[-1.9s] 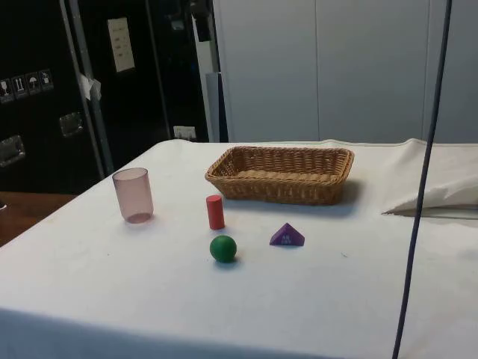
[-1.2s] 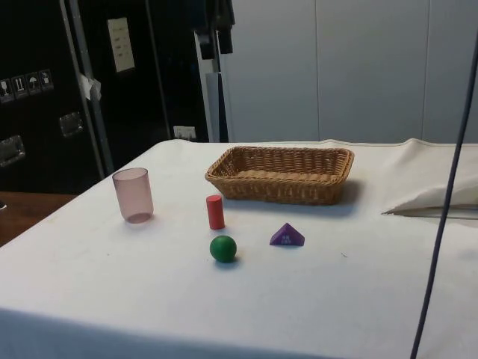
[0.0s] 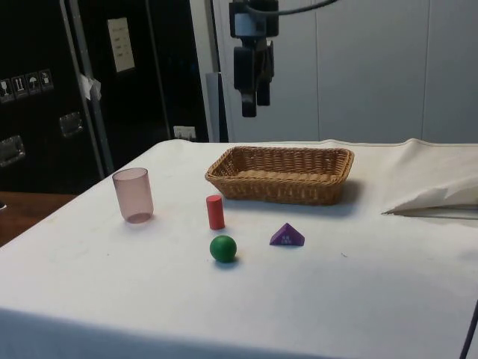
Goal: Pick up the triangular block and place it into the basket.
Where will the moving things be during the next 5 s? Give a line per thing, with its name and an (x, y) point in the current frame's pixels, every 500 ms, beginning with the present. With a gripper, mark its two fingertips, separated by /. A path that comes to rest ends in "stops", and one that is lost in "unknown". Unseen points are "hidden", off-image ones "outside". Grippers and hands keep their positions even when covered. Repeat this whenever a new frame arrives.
purple triangular block: (288, 236) (288, 236) (288, 236) (288, 236) (288, 236) (288, 236) (288, 236) (288, 236) (286, 232) (283, 226) (281, 217)
black robot gripper: (249, 114)/(264, 103) (263, 142)/(276, 126) (269, 177)/(284, 157) (276, 203)/(292, 182) (274, 221)/(289, 199) (275, 230)/(290, 207) (278, 231)/(292, 207) (282, 236)/(294, 213) (283, 234)/(291, 215) (282, 229)/(288, 216) (281, 220)/(284, 212)

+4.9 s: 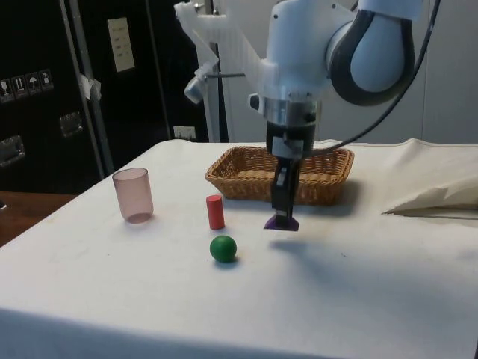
purple triangular block: (282, 221) (278, 198) (274, 173) (268, 152) (264, 144) (267, 149) (271, 154) (276, 166) (278, 170) (286, 172) (288, 172)
black robot gripper: (282, 225)/(285, 217) (277, 199)/(281, 192) (273, 175)/(277, 168) (268, 152)/(272, 147) (264, 144)/(267, 139) (267, 149)/(270, 144) (270, 154)/(273, 149) (276, 166)/(279, 162) (276, 174)/(284, 165) (278, 176)/(287, 166) (274, 167)/(284, 155)

